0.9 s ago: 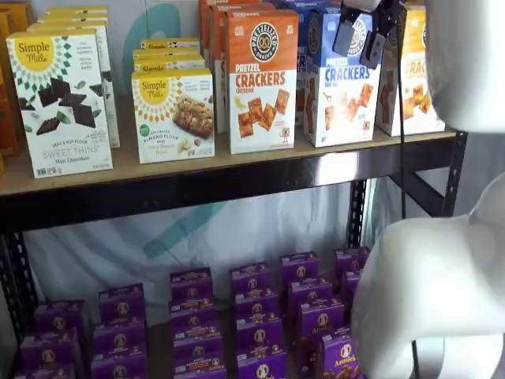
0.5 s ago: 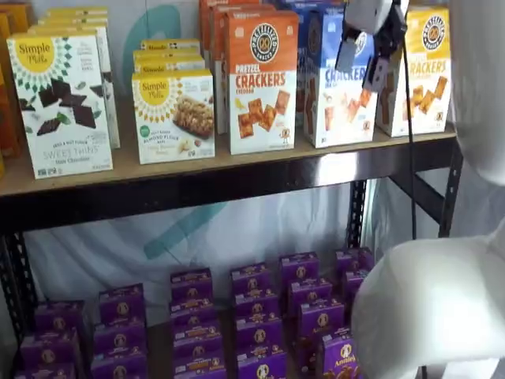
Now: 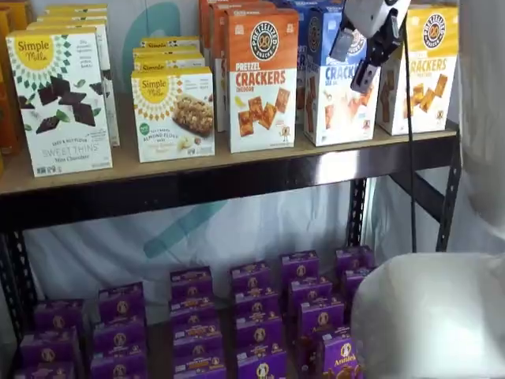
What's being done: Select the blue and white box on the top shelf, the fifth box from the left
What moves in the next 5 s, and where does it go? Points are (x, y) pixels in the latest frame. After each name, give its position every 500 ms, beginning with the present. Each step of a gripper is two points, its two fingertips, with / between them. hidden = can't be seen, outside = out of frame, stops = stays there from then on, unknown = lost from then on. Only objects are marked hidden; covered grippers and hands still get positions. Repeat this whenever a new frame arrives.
robot gripper: (337, 58)/(358, 91) (335, 36)/(353, 64) (333, 13)/(348, 38) (331, 2)/(344, 23) (330, 6)/(341, 26) (331, 11)/(341, 29) (334, 17)/(344, 34) (337, 24)/(348, 41) (340, 30)/(351, 46) (340, 33)/(348, 46) (340, 34)/(347, 46)

